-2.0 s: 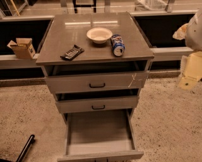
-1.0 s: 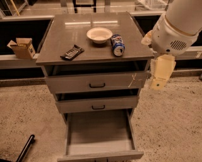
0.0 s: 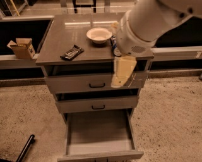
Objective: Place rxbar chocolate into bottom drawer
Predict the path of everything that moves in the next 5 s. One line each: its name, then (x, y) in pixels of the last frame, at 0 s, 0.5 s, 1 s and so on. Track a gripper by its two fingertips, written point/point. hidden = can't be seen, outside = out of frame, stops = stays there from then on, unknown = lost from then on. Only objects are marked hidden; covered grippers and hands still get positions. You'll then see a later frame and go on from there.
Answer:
robot gripper with yellow fingers: (110, 28)/(115, 86) (109, 20)/(111, 80) (98, 25)/(99, 80) (83, 30)/(83, 79) (69, 30)/(71, 76) (72, 33)/(72, 74) (74, 36)/(74, 75) (74, 37)/(74, 74) (72, 43)/(72, 70) (69, 48)/(69, 65) (68, 48)/(68, 65)

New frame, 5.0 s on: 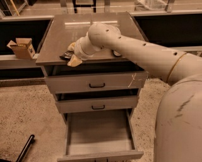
black rxbar chocolate bar: (71, 53) (70, 55) (69, 61) (69, 68) (68, 75) (70, 80) (71, 85) (81, 99) (93, 114) (94, 118) (96, 122)
robot gripper with yellow fingers: (68, 48)/(68, 65) (67, 51)/(68, 63) (67, 56)/(68, 67) (67, 64)/(68, 74) (67, 71)/(68, 81) (69, 76)/(70, 85) (70, 80)/(72, 90) (80, 95)/(80, 104) (92, 110)/(92, 118) (94, 115)/(93, 122) (96, 119)/(94, 125)

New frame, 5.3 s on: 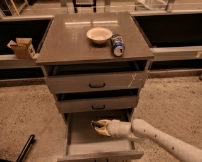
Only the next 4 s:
black rxbar chocolate bar: (97, 125) (95, 126) (95, 126) (96, 127) (97, 130) (97, 131) (97, 134) (96, 137) (94, 140)
robot gripper with yellow fingers: (97, 122)/(95, 128) (95, 123)/(94, 129) (95, 124)/(94, 129) (96, 125)/(95, 130) (98, 128)/(96, 133) (99, 129)/(97, 134) (100, 128)/(97, 137) (102, 125)/(97, 141) (104, 123)/(97, 144)

